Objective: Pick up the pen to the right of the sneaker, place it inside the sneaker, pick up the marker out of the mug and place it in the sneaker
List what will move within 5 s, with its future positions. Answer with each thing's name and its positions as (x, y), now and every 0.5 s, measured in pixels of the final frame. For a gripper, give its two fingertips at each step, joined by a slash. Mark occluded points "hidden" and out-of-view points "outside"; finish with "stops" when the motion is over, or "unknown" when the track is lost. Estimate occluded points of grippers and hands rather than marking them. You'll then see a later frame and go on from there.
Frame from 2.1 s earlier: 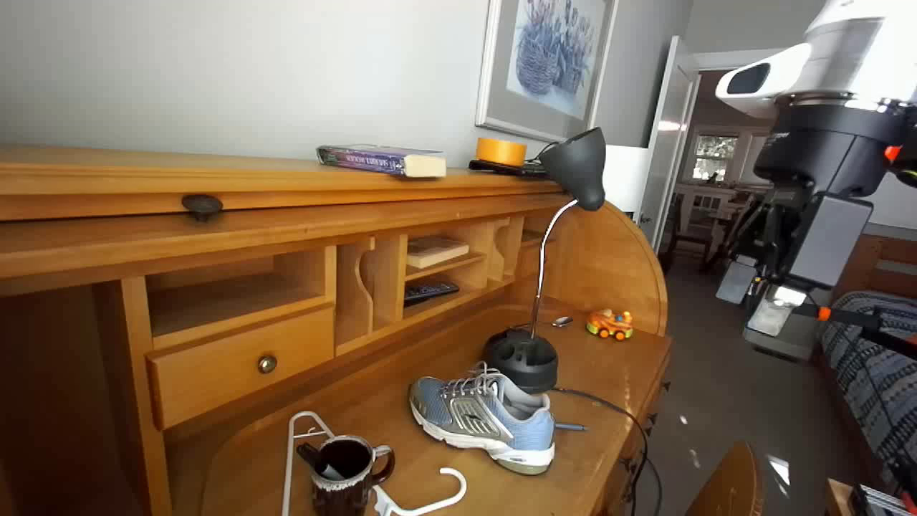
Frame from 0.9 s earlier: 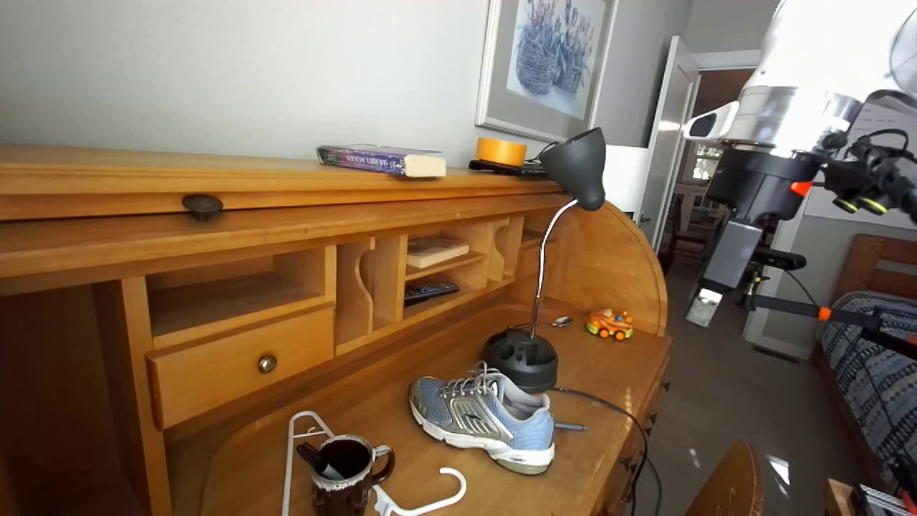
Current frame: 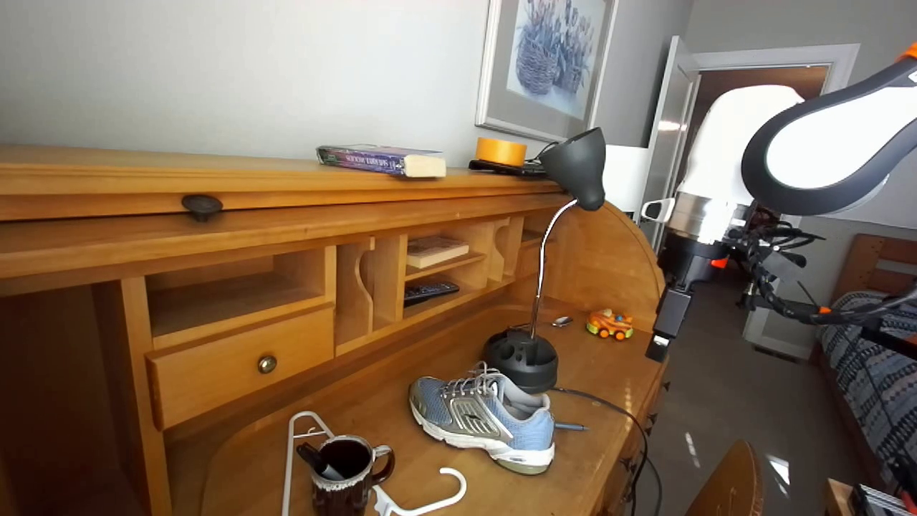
blue pen: (553, 424) (553, 424) (553, 424) (553, 424) (553, 424) (553, 424) (553, 424) (553, 424) (553, 423) (553, 420) (572, 398)
gripper: (660, 337)/(654, 358) (642, 346)/(650, 373) (641, 348)/(647, 374) (632, 364)/(639, 391) (615, 373)/(623, 401) (595, 388)/(603, 416) (583, 400)/(589, 430) (577, 411)/(579, 437) (574, 422)/(575, 430) (575, 423)/(575, 428) (595, 400)/(598, 405)

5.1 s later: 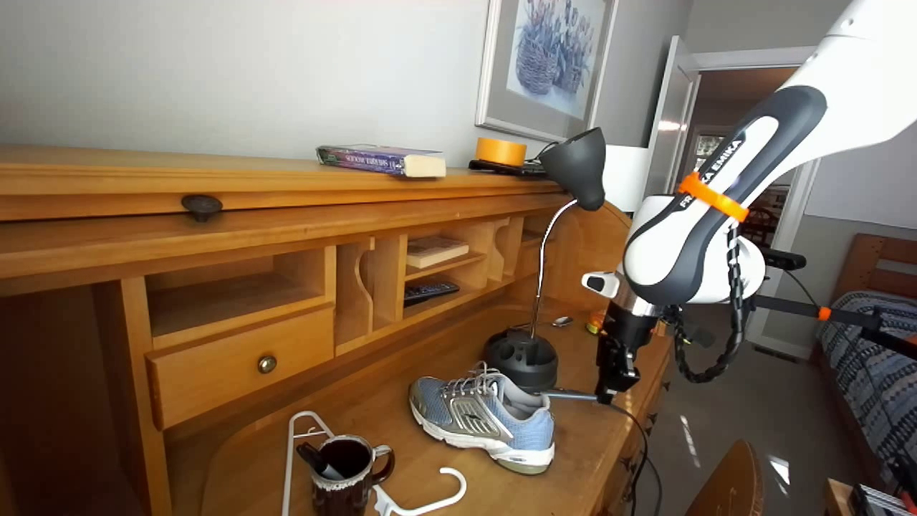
blue pen: (575, 396) (584, 379) (580, 373) (572, 378) (560, 386) (549, 396) (537, 403) (527, 407) (518, 412) (511, 414) (510, 414)
gripper: (600, 397)/(603, 402) (616, 367)/(620, 372) (611, 363)/(616, 367) (605, 363)/(610, 367) (593, 368)/(596, 372) (581, 379)/(583, 383) (569, 390)/(571, 395) (560, 395)/(560, 400) (549, 400)/(548, 405) (539, 404)/(537, 409) (539, 407)/(534, 413)

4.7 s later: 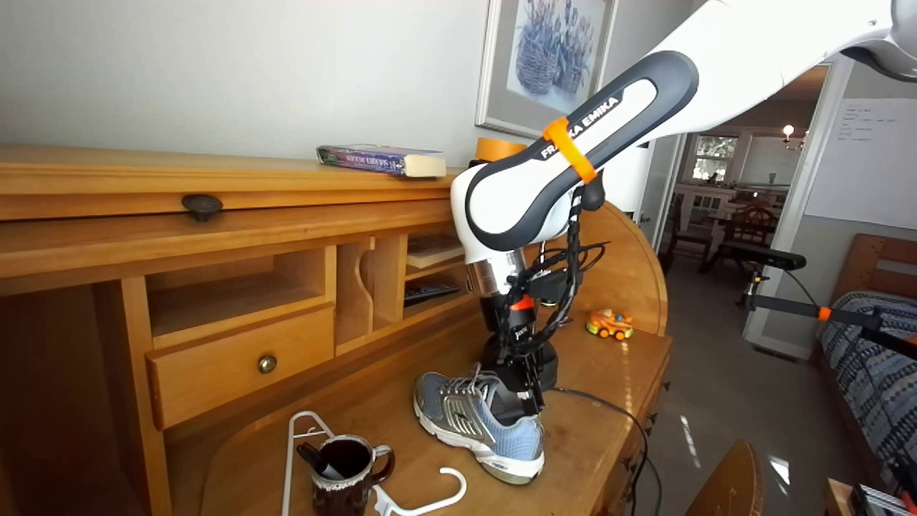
gripper: (538, 406)/(535, 411) (540, 403)/(529, 416) (538, 383)/(516, 411) (485, 384)/(473, 419) (454, 397)/(447, 440) (440, 392)/(434, 437) (394, 407)/(394, 459) (360, 411)/(358, 465) (330, 428)/(324, 484) (308, 453)/(303, 495) (303, 454)/(302, 464)

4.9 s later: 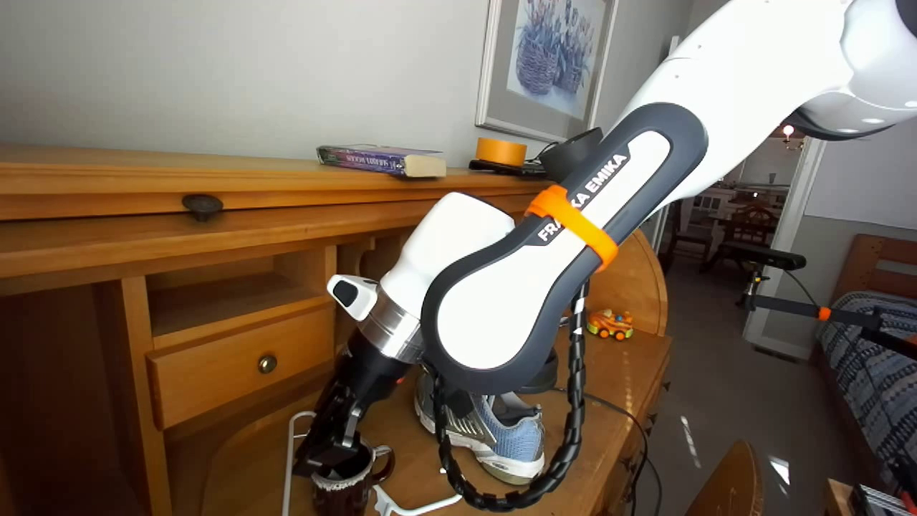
white marker with black cap: (327, 473) (327, 458) (311, 436) (331, 416) (398, 402) (441, 397) (469, 381) (485, 376) (499, 376) (512, 377) (517, 376)
gripper: (304, 458)/(303, 473) (299, 436)/(298, 445) (280, 405)/(278, 415) (299, 384)/(297, 393) (375, 364)/(374, 372) (415, 367)/(415, 374) (445, 347)/(445, 353) (469, 339)/(468, 345) (485, 344)/(485, 349) (489, 344)/(489, 350) (494, 343)/(494, 348)

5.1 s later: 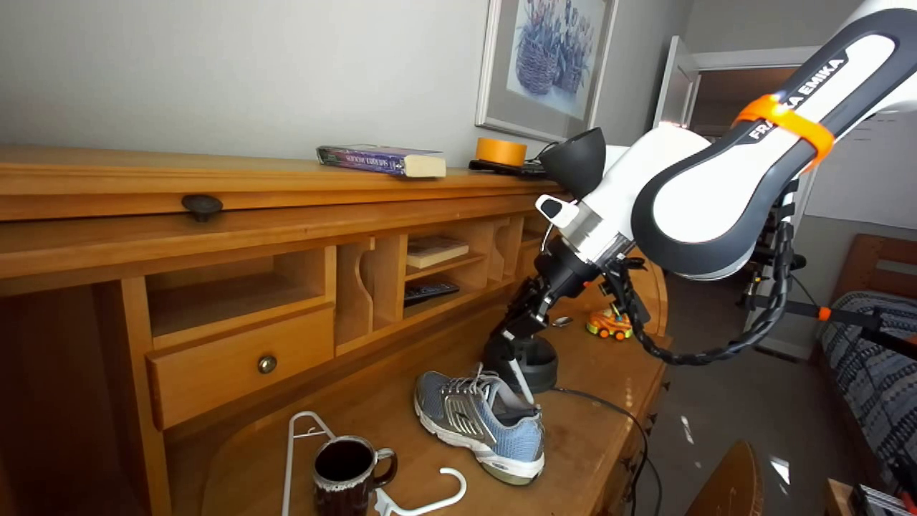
white marker with black cap: (519, 376) (518, 381) (503, 396) (492, 404) stops
gripper: (495, 343)/(495, 348) (494, 346)/(494, 352) (493, 350)/(493, 358) (493, 340)/(492, 367) (490, 340)/(484, 371) (497, 368)/(478, 389) (510, 364)/(481, 383) (536, 334)/(501, 355) (556, 307)/(521, 327) (545, 310)/(516, 331) (527, 338)/(504, 364)

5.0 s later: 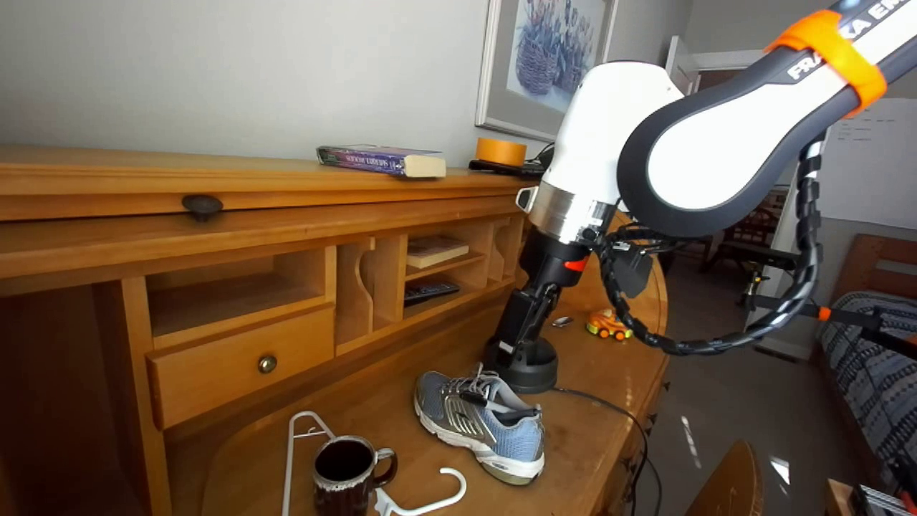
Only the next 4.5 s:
white marker with black cap: (489, 404) (489, 404) (489, 404) (489, 404) (493, 403) (499, 401) (506, 398) stops
gripper: (527, 338)/(504, 364) (497, 359)/(477, 391) (470, 372)/(464, 412) (456, 391)/(456, 413) (456, 392)/(456, 397) (466, 379)/(466, 384) (477, 369)/(476, 374) (493, 370)/(488, 386) (504, 353)/(489, 387) (519, 357)/(499, 388)

